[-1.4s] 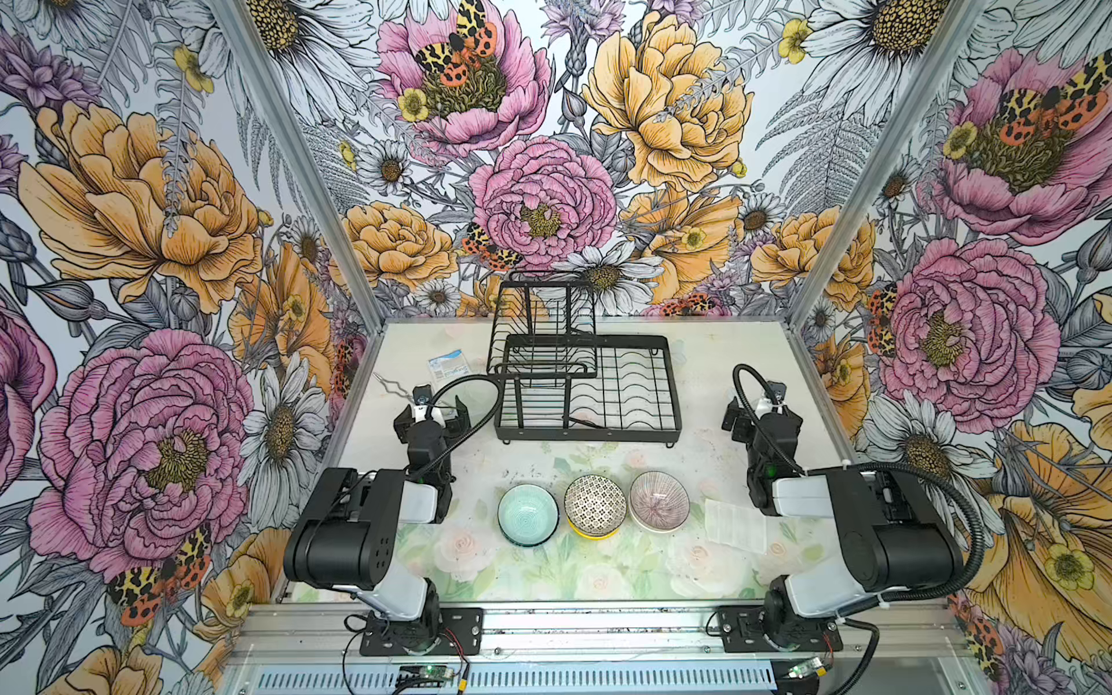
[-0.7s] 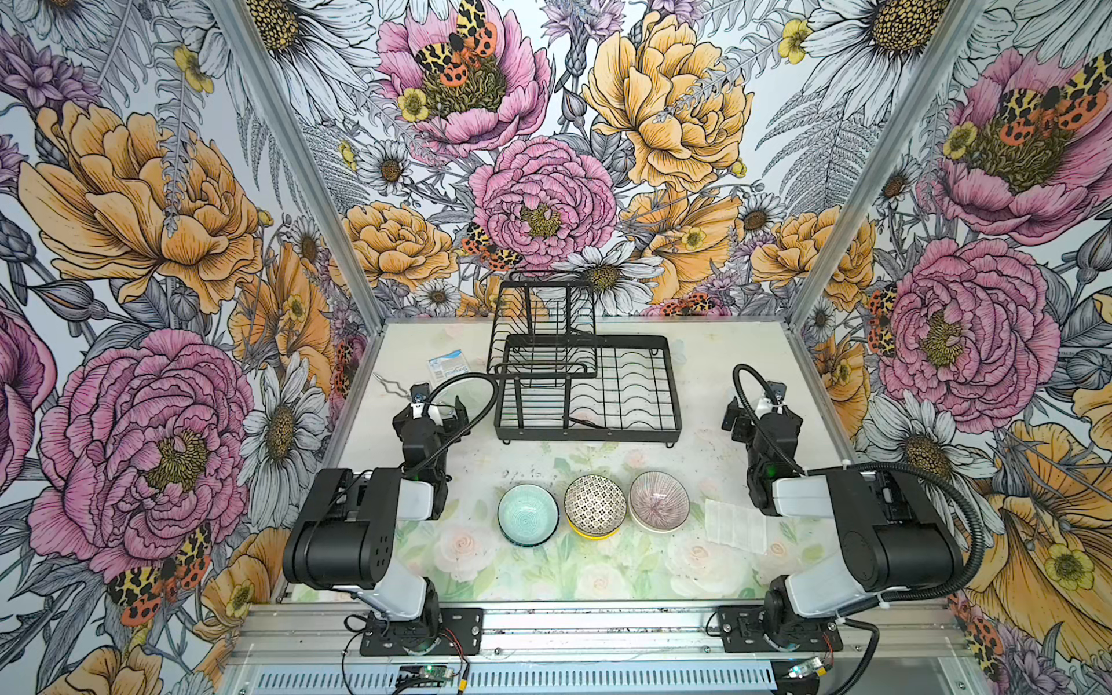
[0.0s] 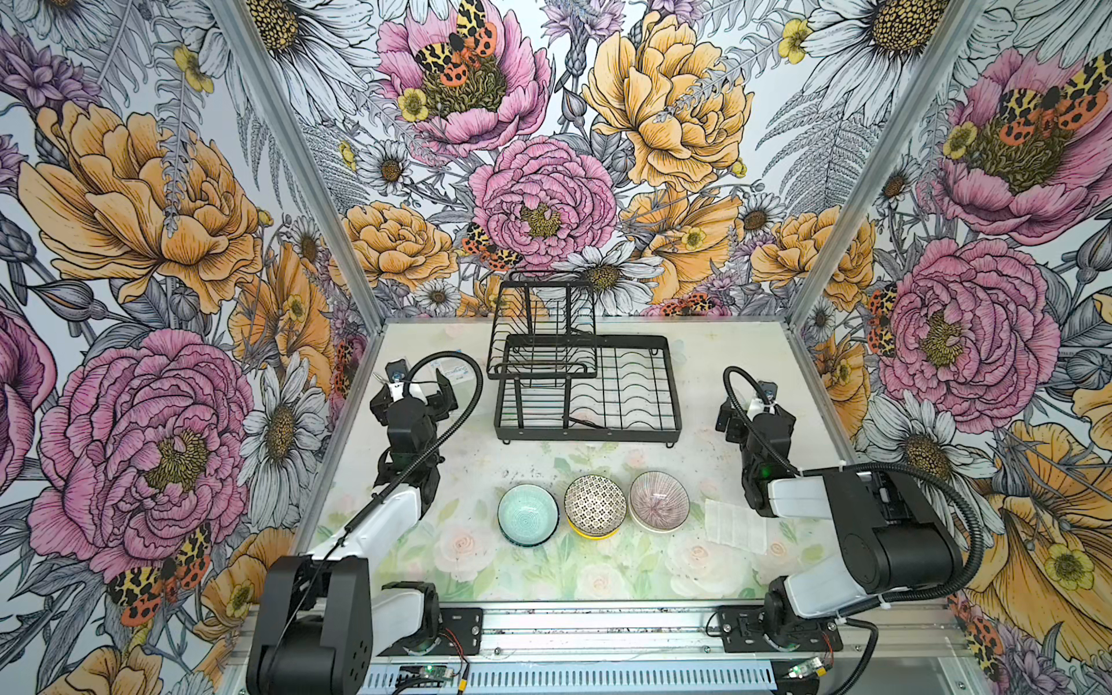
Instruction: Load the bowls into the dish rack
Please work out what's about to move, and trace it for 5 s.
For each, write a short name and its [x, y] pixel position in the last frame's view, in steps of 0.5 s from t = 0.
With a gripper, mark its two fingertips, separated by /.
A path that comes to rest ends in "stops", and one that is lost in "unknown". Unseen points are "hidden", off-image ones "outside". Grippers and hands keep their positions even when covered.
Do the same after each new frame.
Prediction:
mint green bowl: [528, 514] [528, 514] [528, 514] [528, 514] [528, 514] [528, 514] [528, 514] [528, 513] [526, 492] [561, 460] [589, 448]
robot's left gripper: [391, 384]/[439, 372] [408, 410]/[457, 393] [441, 466]/[490, 453] [471, 508]/[514, 497] [476, 522]/[504, 515] [487, 522]/[508, 517] [496, 522]/[502, 520] [498, 519]/[500, 518] [496, 494]/[499, 494] [532, 457]/[534, 457] [565, 443]/[567, 444]
robot's right gripper: [731, 400]/[777, 408] [738, 352]/[789, 363] [721, 411]/[770, 420] [715, 425]/[763, 434] [713, 433]/[761, 441] [711, 433]/[759, 441] [711, 434]/[759, 442] [712, 434]/[759, 442] [709, 435]/[756, 442] [675, 425]/[716, 426] [648, 439]/[678, 436]

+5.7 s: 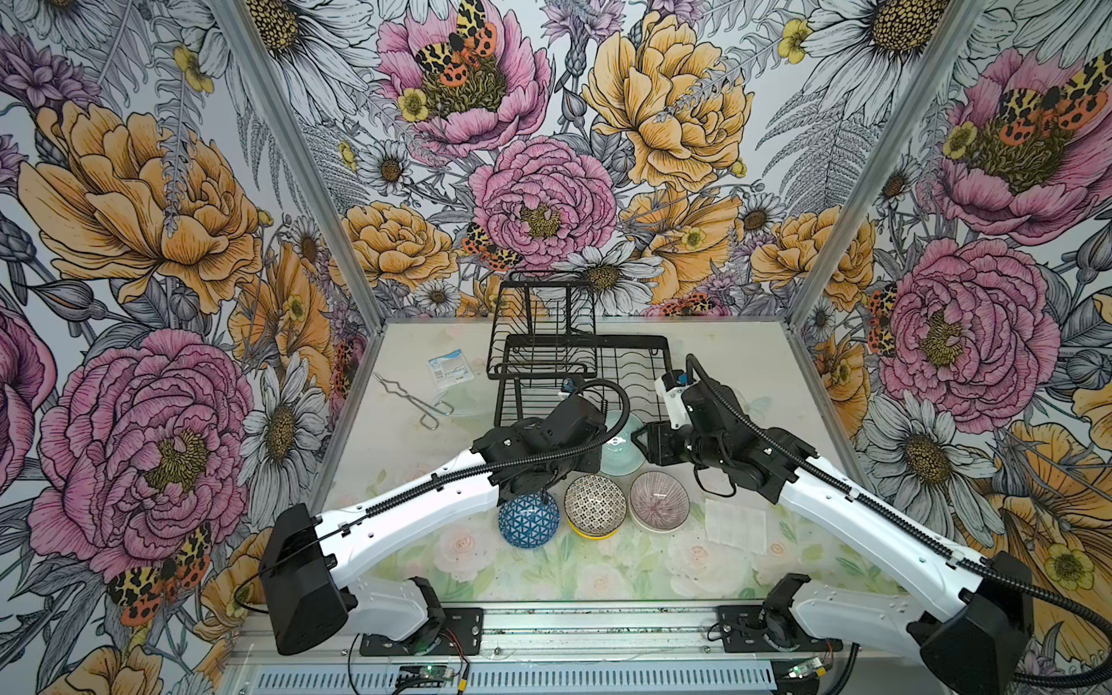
mint green bowl: [617, 445] [622, 443] [627, 443] [641, 438] [665, 410] [653, 373] [626, 359] [612, 359] [605, 360] [596, 357] [586, 354]
robot's left gripper: [588, 438]/[590, 438] [595, 436]/[598, 436] [599, 434]/[600, 434] [570, 426]/[619, 440] [439, 429]/[491, 418] [428, 445]/[475, 429] [436, 444]/[481, 429] [440, 441]/[484, 426] [442, 438]/[486, 423] [450, 439]/[494, 426] [456, 442]/[499, 429]
robot's right gripper: [633, 436]/[653, 434] [639, 432]/[646, 431] [644, 433]/[648, 432] [657, 429]/[661, 429] [695, 403]/[699, 402] [668, 361]/[672, 359] [639, 341]/[642, 338] [625, 340]/[627, 337] [613, 340]/[615, 337] stops

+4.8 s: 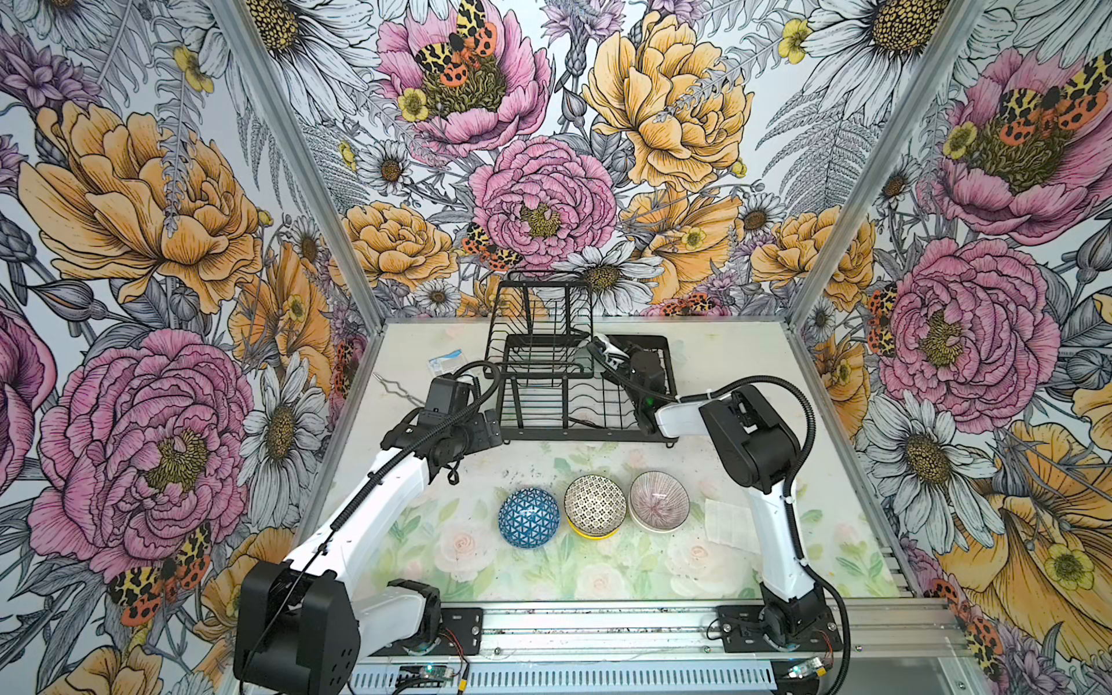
robot's left gripper: [454, 440]/[498, 428] [458, 442]/[502, 431] [461, 441]/[505, 430] [464, 442]/[507, 431] [466, 443]/[509, 432] [467, 443]/[510, 433] [471, 443]/[514, 434] [475, 441]/[518, 433] [482, 438]/[527, 433] [505, 456]/[551, 456] [535, 484]/[575, 489]
robot's right gripper: [608, 339]/[611, 336] [604, 338]/[607, 336] [600, 344]/[602, 341] [603, 342]/[605, 340] [599, 345]/[602, 343] [593, 351]/[598, 346] [586, 357]/[609, 337] [596, 365]/[629, 341] [634, 367]/[682, 350] [677, 424]/[728, 419] [680, 459]/[729, 457]

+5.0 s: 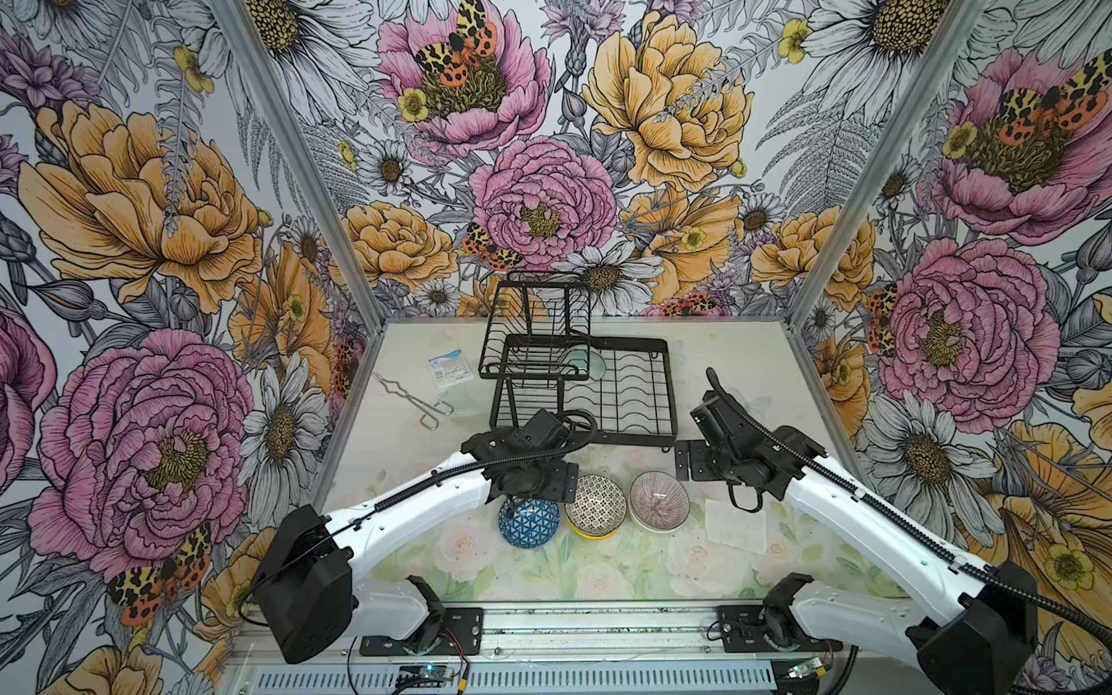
brown and white patterned bowl: [594, 504] [594, 504] [594, 504] [596, 504] [592, 487] [606, 443] [615, 433] [623, 425] [644, 406] [650, 374] [647, 356]
robot's left gripper: [532, 482]/[574, 487] [557, 496]/[574, 499] [568, 495]/[571, 496] [569, 496]/[571, 496] [565, 480]/[566, 480] [580, 427]/[581, 428] [587, 420]/[588, 421] [592, 415]/[593, 415] [534, 387]/[582, 397] [435, 422]/[484, 411] [432, 435]/[478, 421]
robot's right gripper: [679, 459]/[729, 457] [681, 462]/[730, 460] [682, 467]/[732, 465] [684, 467]/[733, 465] [673, 465]/[721, 461] [640, 433]/[672, 431] [636, 425]/[652, 425] [642, 423]/[644, 423] [670, 405]/[672, 405] [680, 350]/[682, 349] [658, 345]/[660, 344]

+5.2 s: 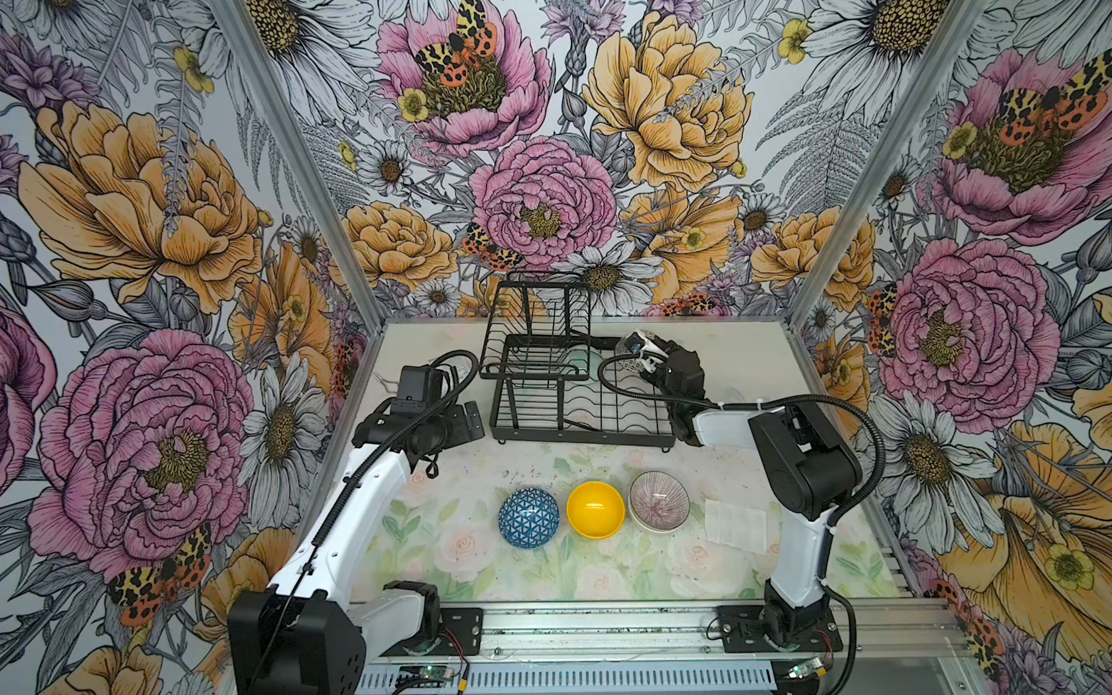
robot's left gripper: [434, 436]/[479, 422] [439, 437]/[483, 423] [439, 437]/[483, 422] [440, 437]/[484, 423] [441, 436]/[485, 422] [441, 436]/[485, 422] [442, 437]/[486, 423] [442, 436]/[485, 422] [449, 435]/[494, 424] [484, 427]/[531, 426] [562, 439]/[608, 451]
robot's right gripper: [655, 338]/[657, 337] [649, 335]/[650, 334] [646, 337]/[647, 336] [642, 340]/[643, 339] [641, 341]/[642, 339] [642, 345]/[642, 344] [642, 344]/[646, 339] [639, 344]/[660, 322] [637, 349]/[664, 327] [673, 344]/[728, 328] [698, 417]/[749, 417]

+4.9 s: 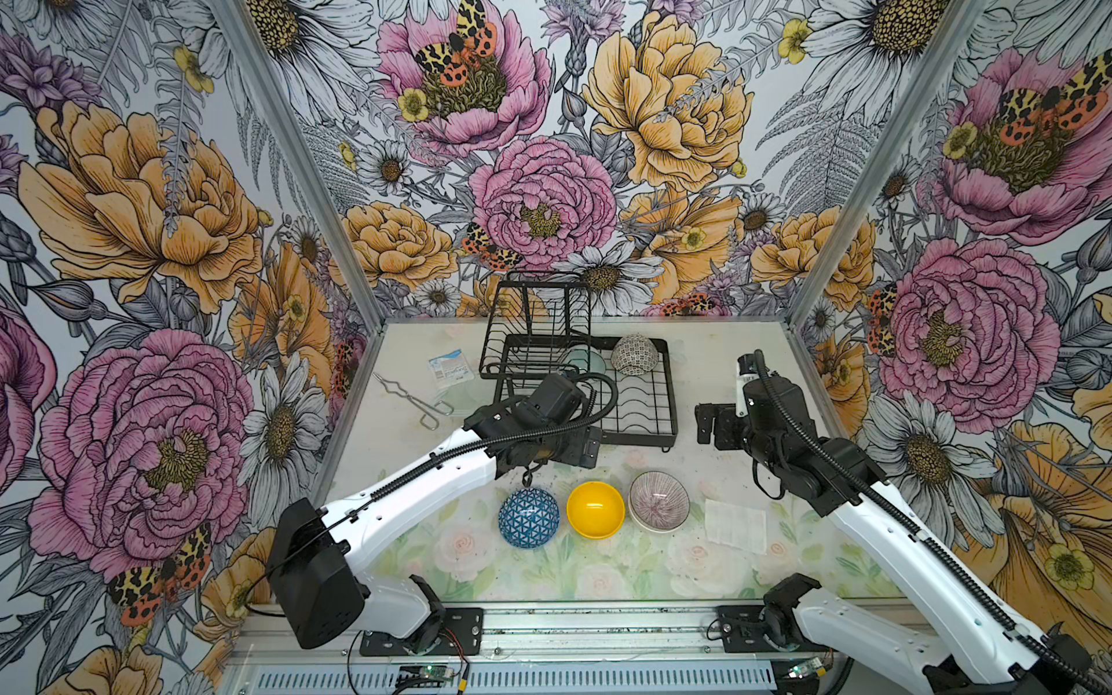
pink striped bowl: [659, 500] [659, 500] [659, 500] [660, 500] [659, 495] [657, 491] [660, 474] [667, 445] [669, 437] [668, 434] [671, 416]
robot's left gripper: [552, 436]/[598, 446] [606, 465]/[644, 477] [630, 481]/[649, 486] [635, 488]/[641, 490] [633, 488]/[636, 489] [633, 483]/[635, 484] [637, 466]/[639, 466] [641, 430]/[643, 430] [644, 426]/[646, 426] [639, 417]/[654, 423] [580, 388]/[627, 403]
robot's right gripper: [697, 410]/[748, 408] [705, 440]/[754, 447] [707, 445]/[756, 453] [708, 448]/[758, 456] [708, 452]/[757, 460] [708, 453]/[756, 462] [699, 450]/[744, 458] [692, 437]/[717, 442] [690, 434]/[698, 436] [689, 440]/[692, 441] [690, 423]/[693, 424]

